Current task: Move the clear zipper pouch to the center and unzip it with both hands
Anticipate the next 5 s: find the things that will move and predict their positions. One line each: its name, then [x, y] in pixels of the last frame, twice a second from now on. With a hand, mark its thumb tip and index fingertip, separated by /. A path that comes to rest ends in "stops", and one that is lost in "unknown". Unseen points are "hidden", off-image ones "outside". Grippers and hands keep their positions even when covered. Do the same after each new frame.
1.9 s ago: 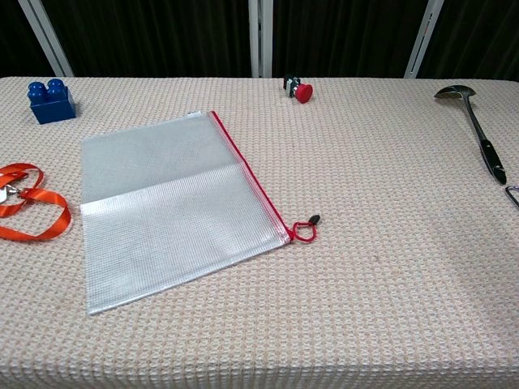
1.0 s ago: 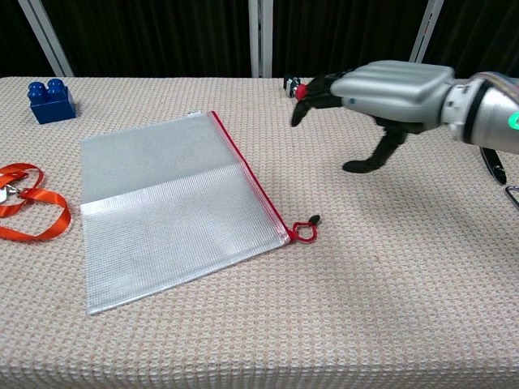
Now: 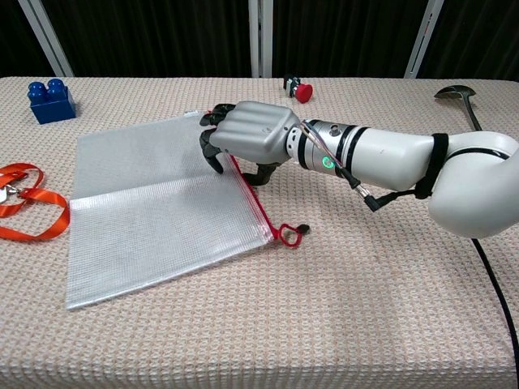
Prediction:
clear zipper pouch with red zipper: [160, 203] [148, 183] [200, 187] [251, 200] [261, 206] [261, 206] [244, 201] [236, 199] stops
right robot hand: [243, 177]/[221, 171] [217, 143]/[208, 136] [277, 157]/[265, 147] [363, 182]/[305, 128] [388, 241]/[353, 204] [397, 302]/[365, 275] [362, 305]/[322, 277] [335, 299]/[303, 279] [312, 292]/[297, 284] [305, 286]/[290, 280] [289, 281]/[283, 279]

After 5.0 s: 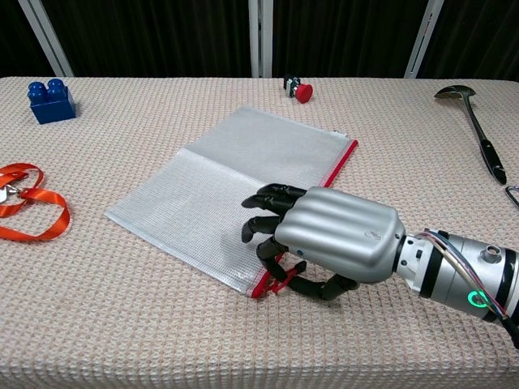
clear zipper pouch with red zipper: [236, 199] [234, 184] [229, 159] [216, 144] [207, 136] [205, 135] [202, 131] [195, 123] [182, 117] [171, 108] [174, 107]
left robot hand: outside outside [94, 160]/[122, 84] [132, 131]/[143, 79] [142, 118]/[146, 85] [137, 104]/[138, 84] [134, 92]/[131, 80] [126, 84]/[120, 70] [113, 72]/[106, 59] [101, 54]/[94, 41] [79, 55]/[68, 42]
right robot hand: [289, 281]/[283, 279] [264, 201]/[258, 198] [187, 91]/[180, 88] [139, 54]/[134, 49] [128, 34]/[123, 28] [124, 33]/[119, 26] [128, 34]/[124, 27] [155, 43]/[151, 37] [186, 61]/[181, 55] [200, 75]/[195, 69] [266, 83]/[259, 78]

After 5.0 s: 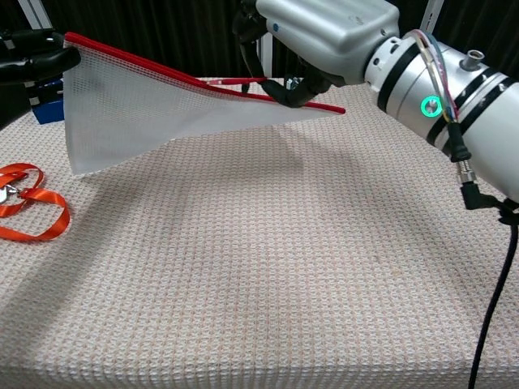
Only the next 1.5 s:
clear zipper pouch with red zipper: [174, 107] [183, 116] [193, 121] [199, 124]
left robot hand: [79, 55]/[68, 42] [68, 79]/[60, 64] [72, 90]/[65, 73] [74, 96]/[68, 79]
right robot hand: [266, 83]/[259, 78] [366, 97]/[361, 92] [395, 105]/[390, 99] [413, 110]/[408, 104]

